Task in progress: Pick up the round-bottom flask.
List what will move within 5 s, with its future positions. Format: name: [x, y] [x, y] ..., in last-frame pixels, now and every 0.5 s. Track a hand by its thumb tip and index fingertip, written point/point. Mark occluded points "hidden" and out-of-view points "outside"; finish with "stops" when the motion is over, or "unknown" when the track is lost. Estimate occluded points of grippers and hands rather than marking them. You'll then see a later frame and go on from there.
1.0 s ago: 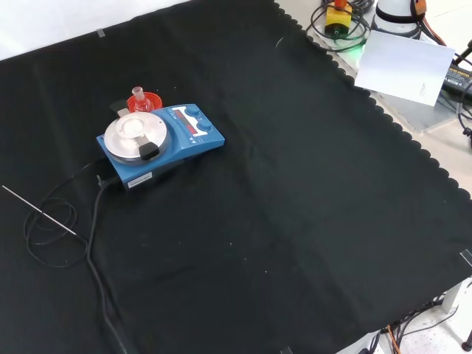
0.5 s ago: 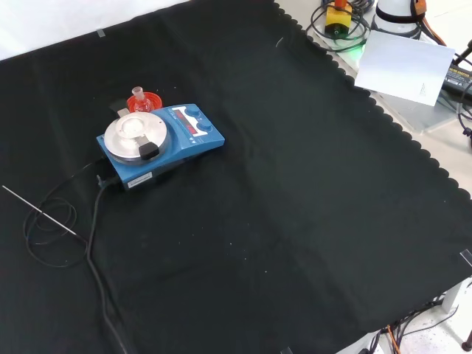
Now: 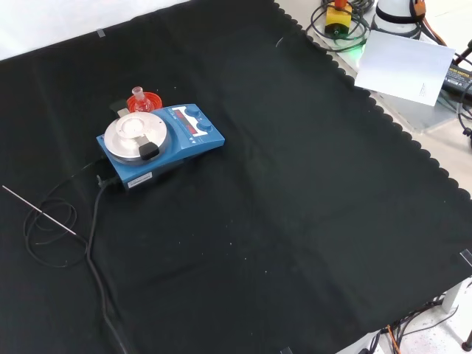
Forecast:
five-fingered robot hand: outside outside outside outside [155, 15]/[120, 7] [143, 42]/[113, 36] [142, 58]/[113, 52] [145, 71]/[114, 63] [148, 83]/[117, 74] [151, 88]/[120, 81] [152, 92]/[121, 83]

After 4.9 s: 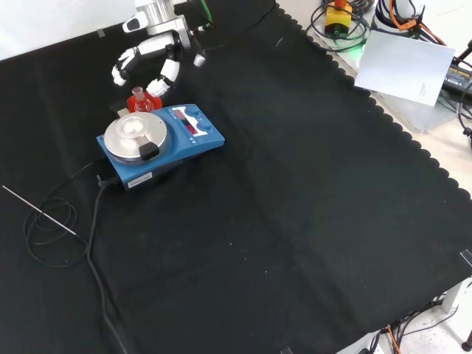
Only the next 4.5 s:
five-fingered robot hand: [152, 91]/[120, 83] [151, 93]/[123, 84] [150, 94]/[125, 86] [150, 96]/[126, 87] [150, 97]/[127, 89] [150, 98]/[129, 92] stops

